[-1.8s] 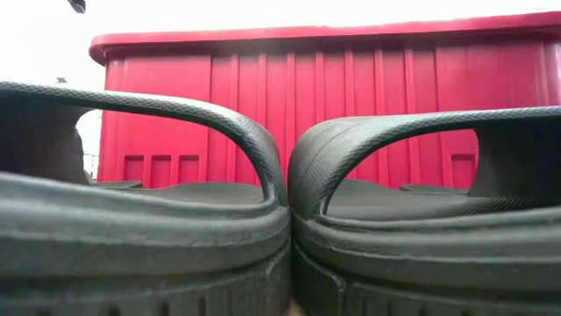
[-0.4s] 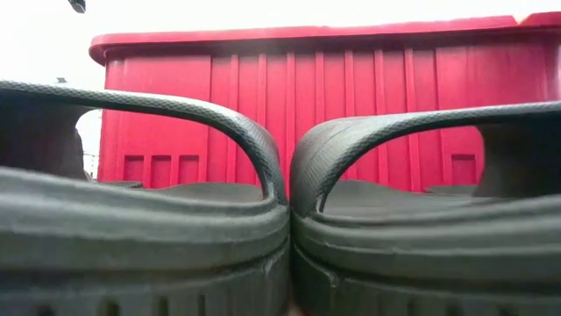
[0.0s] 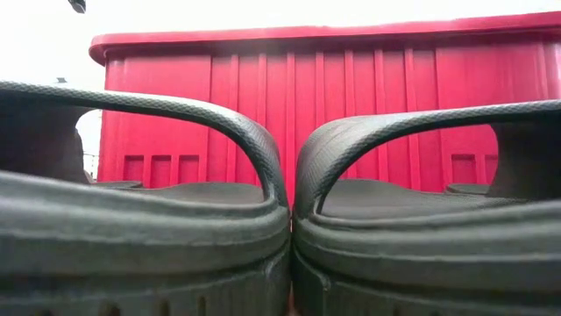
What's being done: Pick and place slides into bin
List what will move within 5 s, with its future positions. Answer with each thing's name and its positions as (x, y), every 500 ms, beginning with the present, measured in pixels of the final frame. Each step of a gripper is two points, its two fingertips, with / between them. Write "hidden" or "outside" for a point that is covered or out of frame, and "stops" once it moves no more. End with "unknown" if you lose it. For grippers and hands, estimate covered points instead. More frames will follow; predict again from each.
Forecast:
black slide sandal: hidden hidden (433, 4) (393, 11) hidden hidden hidden hidden hidden hidden hidden
right gripper: outside outside outside outside (381, 44)/(399, 46) outside (504, 67)/(535, 67) (489, 70)/(520, 70) (486, 70)/(517, 70) (491, 72)/(522, 72) (503, 75)/(534, 75)

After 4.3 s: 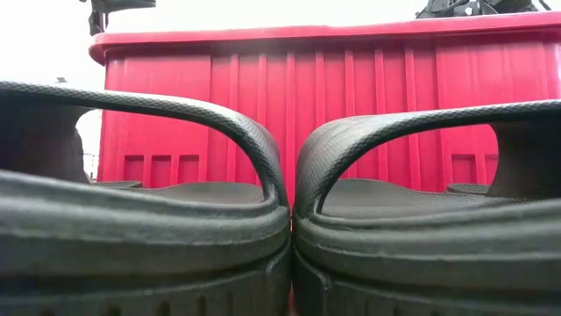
right gripper: (486, 70)/(517, 70) (498, 74)/(529, 74) (510, 77)/(541, 77) (517, 79)/(548, 79) outside outside outside outside outside outside outside

